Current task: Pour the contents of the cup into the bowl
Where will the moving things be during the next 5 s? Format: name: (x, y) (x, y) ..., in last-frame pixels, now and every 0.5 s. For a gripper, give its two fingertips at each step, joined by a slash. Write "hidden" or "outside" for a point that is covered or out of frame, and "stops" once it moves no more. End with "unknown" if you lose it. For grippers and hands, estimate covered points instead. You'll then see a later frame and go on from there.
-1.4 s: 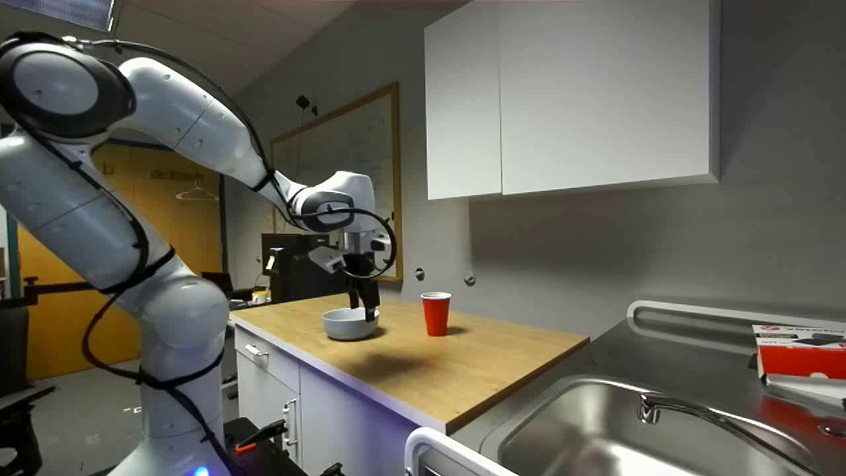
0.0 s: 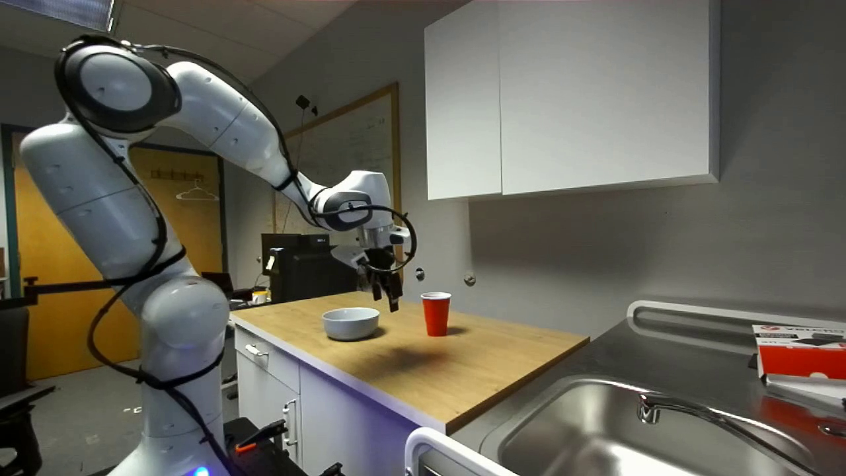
red plastic cup: (436, 313) (436, 313) (436, 313) (436, 313) (439, 315) (443, 316) (438, 316) (423, 312) (407, 306) (393, 300) (384, 295)
gripper: (395, 310)/(378, 300) (416, 294)/(398, 287) (436, 289)/(417, 283) (454, 298)/(436, 292) (462, 312)/(446, 306) (457, 318)/(452, 315) (449, 315)/(448, 315) (431, 304)/(430, 304) (413, 293)/(412, 294) (397, 285)/(396, 286) (386, 284)/(385, 285)

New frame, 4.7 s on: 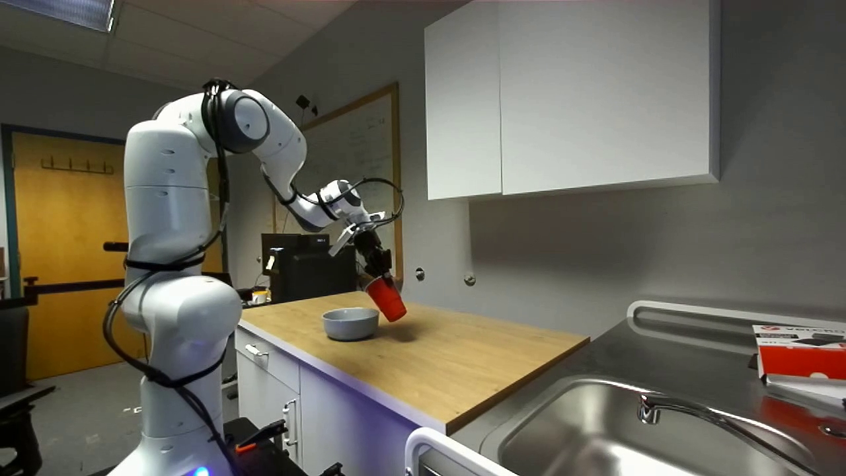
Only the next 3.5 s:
red plastic cup: (386, 297) (381, 293) (376, 286) (374, 274) (374, 265) (370, 259) (362, 257) (364, 254)
gripper: (391, 284)/(390, 285) (383, 281)/(382, 282) (374, 269)/(374, 270) (369, 256)/(369, 258) (365, 250)/(365, 252) (361, 244)/(361, 245) (351, 246)/(352, 248) (352, 242)/(352, 244)

